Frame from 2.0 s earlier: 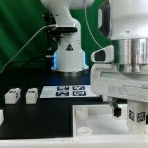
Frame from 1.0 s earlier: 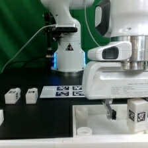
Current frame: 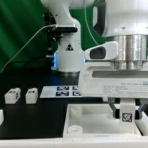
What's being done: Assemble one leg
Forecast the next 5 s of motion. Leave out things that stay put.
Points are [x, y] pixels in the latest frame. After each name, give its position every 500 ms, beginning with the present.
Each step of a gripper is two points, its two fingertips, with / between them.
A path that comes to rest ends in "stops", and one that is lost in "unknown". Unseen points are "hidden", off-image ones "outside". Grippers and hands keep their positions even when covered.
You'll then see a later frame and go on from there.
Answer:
white table leg with tags: [127, 116] [132, 117] [137, 117] stops
white square tabletop with sockets: [100, 120] [104, 121] [108, 121] stops
gripper: [121, 119]/[135, 120] [130, 117]/[142, 121] [133, 118]/[139, 123] [131, 116]/[141, 126] [131, 117]/[141, 127] [124, 119]/[146, 127] [128, 115]/outside [126, 117]/outside [121, 115]/outside [129, 115]/[144, 115] [128, 114]/[139, 118]

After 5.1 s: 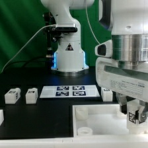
gripper: [128, 114]/[138, 118] [131, 112]/[132, 117] [130, 110]/[133, 121] [132, 110]/outside [127, 112]/outside [129, 113]/outside [133, 114]/[146, 116] [133, 114]/[146, 116] [126, 112]/outside [126, 112]/outside [132, 114]/[147, 117]

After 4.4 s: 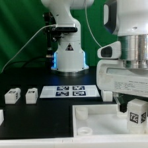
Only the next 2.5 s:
white table leg with tags: [138, 117] [137, 117] [136, 117] [135, 117] stops
gripper: [126, 112]/outside [132, 114]/[147, 117] [135, 114]/[142, 118] [139, 115]/[139, 120] [138, 113]/[137, 122] [140, 106]/[139, 114]

